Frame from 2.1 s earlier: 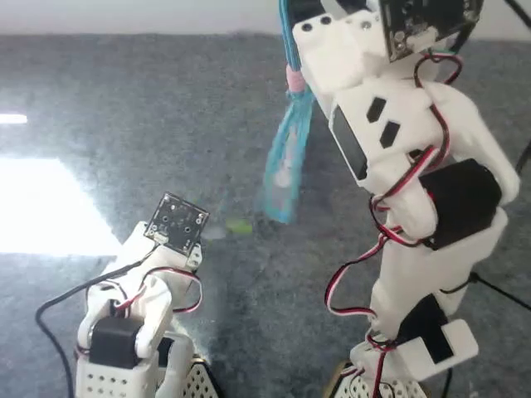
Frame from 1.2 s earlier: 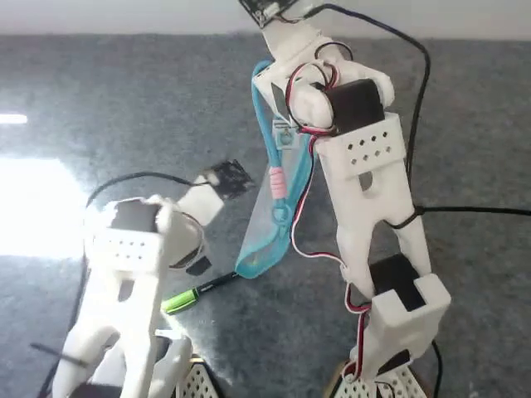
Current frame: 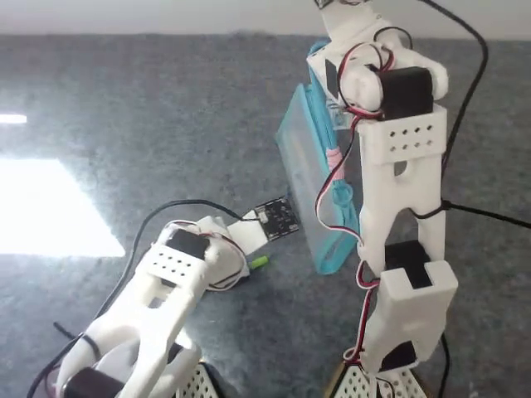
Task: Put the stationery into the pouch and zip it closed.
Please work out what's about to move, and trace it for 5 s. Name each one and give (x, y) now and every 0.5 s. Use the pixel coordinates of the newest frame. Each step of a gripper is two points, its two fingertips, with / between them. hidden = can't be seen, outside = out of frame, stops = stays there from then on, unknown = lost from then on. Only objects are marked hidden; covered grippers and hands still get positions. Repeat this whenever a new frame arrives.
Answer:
blue mesh zipper pouch: (319, 178) (320, 179) (317, 179) (281, 189) (264, 186) (260, 176) (253, 167) (276, 184) (293, 196) (297, 201) (279, 187)
green and black marker: (222, 282) (222, 282) (200, 272) (169, 229) (161, 209) (168, 206) (205, 204) (200, 204) (212, 218) (238, 229) (241, 227)
left gripper: (214, 269)/(226, 290) (224, 267)/(232, 283) (224, 253)/(229, 262) (181, 197)/(194, 204) (158, 176)/(176, 180) (149, 177)/(168, 177) (183, 178)/(202, 177) (184, 177)/(202, 177) (201, 191)/(218, 190) (220, 196)/(248, 203) (208, 196)/(252, 210)
right gripper: (319, 56)/(330, 50) (317, 59)/(329, 52) (314, 59)/(325, 53) (261, 55)/(274, 48) (244, 38)/(258, 32) (251, 13)/(265, 8) (256, 17)/(270, 10) (287, 40)/(300, 33) (289, 90)/(301, 84) (288, 102)/(300, 97) (287, 46)/(301, 39)

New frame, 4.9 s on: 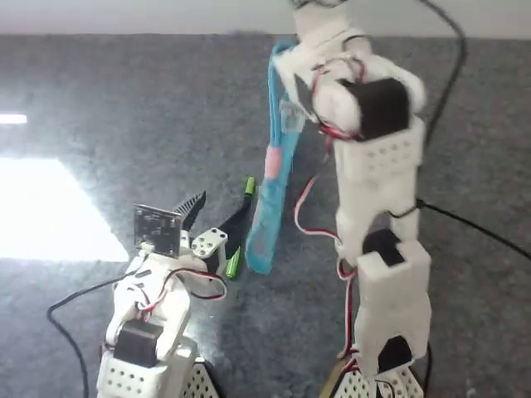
blue mesh zipper pouch: (276, 191) (290, 172) (283, 169) (277, 166) (281, 165) (289, 163) (282, 162) (267, 155) (243, 149) (219, 143) (185, 143)
white pen: hidden hidden hidden (269, 192) (274, 192) (284, 192) (276, 190) (262, 183) (235, 173) (207, 163) (173, 160)
left gripper: (205, 192)/(250, 204) (218, 213)/(262, 233) (230, 217)/(273, 238) (236, 220)/(279, 241) (229, 216)/(271, 239) (229, 214)/(273, 236) (232, 212)/(276, 234) (224, 207)/(263, 224) (200, 194)/(229, 204) (176, 181)/(194, 184) (146, 173)/(159, 173)
right gripper: (282, 55)/(295, 48) (309, 12)/(324, 5) (293, 7)/(308, 2) (281, 3)/(296, 0) (290, 3)/(305, 0) (300, 2)/(315, 0) (290, 2)/(306, 0) (284, 18)/(301, 13) (294, 56)/(310, 47) (304, 94)/(320, 81) (302, 134)/(319, 118)

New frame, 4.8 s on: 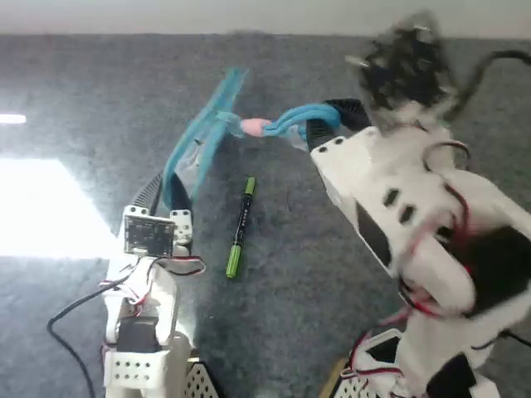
blue mesh zipper pouch: (204, 139) (155, 148) (106, 158) (93, 160) (80, 163) (80, 163) (80, 163) (93, 163) (153, 171) (223, 180) (248, 184)
green and black marker: (241, 227) (241, 227) (241, 227) (240, 226) (237, 224) (236, 224) (239, 227) (266, 191) (300, 140) (300, 125) (271, 123)
white pen: (191, 158) (145, 163) (100, 168) (101, 166) hidden hidden hidden hidden hidden (230, 202) (232, 203)
left gripper: (161, 173)/(173, 172) (124, 172)/(137, 175) (87, 172)/(100, 177) (71, 181)/(84, 185) (58, 187)/(72, 190) (58, 187)/(72, 190) (58, 187)/(72, 190) (71, 189)/(85, 192) (137, 191)/(149, 197) (198, 188)/(209, 197) (217, 185)/(226, 195)
right gripper: (310, 116)/(325, 101) (290, 162)/(309, 144) (270, 207)/(292, 187) (249, 212)/(273, 201) (234, 209)/(258, 209) (233, 206)/(251, 208) (235, 202)/(246, 202) (266, 157)/(277, 157) (303, 102)/(319, 101) (297, 86)/(314, 82) (258, 85)/(274, 78)

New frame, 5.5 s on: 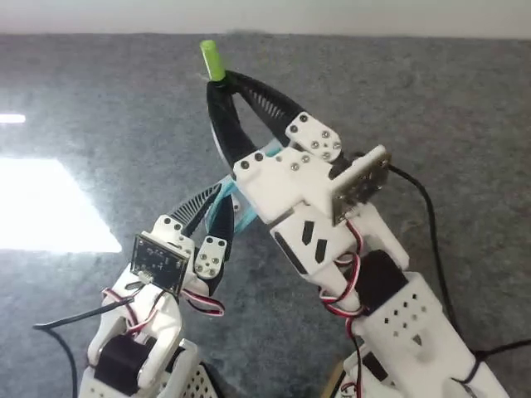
blue mesh zipper pouch: (249, 186) (251, 187) (253, 188) (256, 189) (252, 187) (249, 185) (239, 182) (233, 182) (232, 186) (234, 190) (235, 194)
green and black marker: (234, 120) (246, 145) (258, 169) (270, 193) (255, 195) (240, 198) (224, 196) (218, 194) (218, 198) (221, 203) (222, 206)
white pen: (235, 205) (234, 205) (233, 204) (231, 204) (230, 202) (228, 201) (214, 198) (208, 199) (208, 202) (211, 206) (212, 210)
left gripper: (222, 183)/(230, 195) (219, 183)/(227, 194) (216, 182)/(225, 193) (213, 182)/(222, 192) (212, 182)/(221, 193) (210, 183)/(219, 194) (194, 181)/(204, 193) (182, 184)/(194, 197) (184, 186)/(195, 199) (190, 188)/(200, 200) (194, 190)/(204, 201)
right gripper: (211, 82)/(227, 71) (226, 117)/(243, 102) (241, 153)/(259, 133) (256, 188)/(275, 164) (295, 182)/(319, 157) (334, 175)/(363, 149) (334, 157)/(377, 122) (303, 154)/(354, 105) (296, 164)/(347, 117) (294, 178)/(344, 138) (292, 187)/(341, 153)

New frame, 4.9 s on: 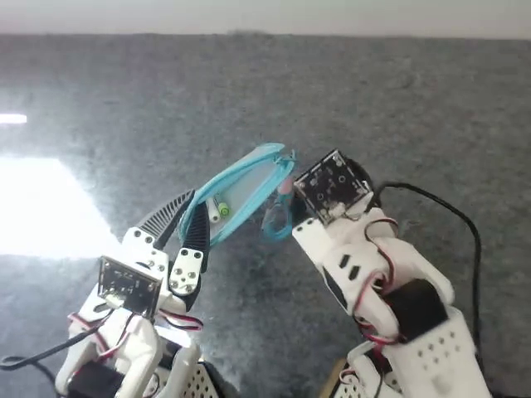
blue mesh zipper pouch: (235, 194) (235, 194) (235, 194) (240, 191) (269, 181) (299, 158) (297, 157) (269, 195) (254, 201) (249, 207) (251, 214)
left gripper: (194, 190)/(204, 201) (194, 190)/(204, 201) (194, 190)/(204, 201) (199, 188)/(208, 199) (214, 195)/(226, 202) (225, 196)/(237, 203) (229, 194)/(239, 204) (229, 198)/(239, 209) (217, 197)/(228, 207) (215, 204)/(225, 216) (220, 218)/(228, 232)
right gripper: (292, 189)/(342, 154) (292, 177)/(336, 148) (292, 166)/(330, 143) (300, 144)/(318, 137) (284, 163)/(301, 156) (249, 200)/(267, 188) (237, 220)/(252, 205) (279, 208)/(298, 179) (314, 210)/(340, 137) (319, 216)/(338, 124) (304, 222)/(306, 130)

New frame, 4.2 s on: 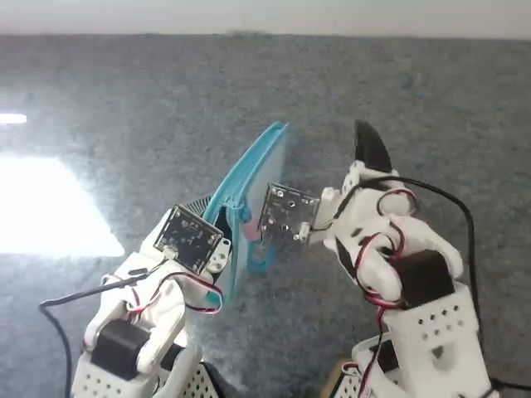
blue mesh zipper pouch: (247, 203) (250, 210) (252, 216) (255, 217) (256, 216) (262, 221) (265, 191) (276, 163) (290, 165) (290, 184) (300, 204)
left gripper: (212, 197)/(224, 206) (217, 210)/(226, 223) (222, 223)/(229, 239) (224, 228)/(230, 245) (224, 228)/(230, 245) (217, 228)/(226, 251) (165, 216)/(212, 238) (153, 196)/(219, 219) (193, 174)/(246, 201) (195, 164)/(239, 185) (191, 161)/(211, 170)
right gripper: (328, 211)/(358, 120) (313, 218)/(325, 126) (298, 225)/(293, 132) (284, 228)/(260, 144) (275, 224)/(247, 173) (271, 220)/(262, 198) (278, 198)/(280, 182) (288, 178)/(295, 164) (291, 180)/(300, 166) (288, 199)/(298, 183) (290, 217)/(300, 201)

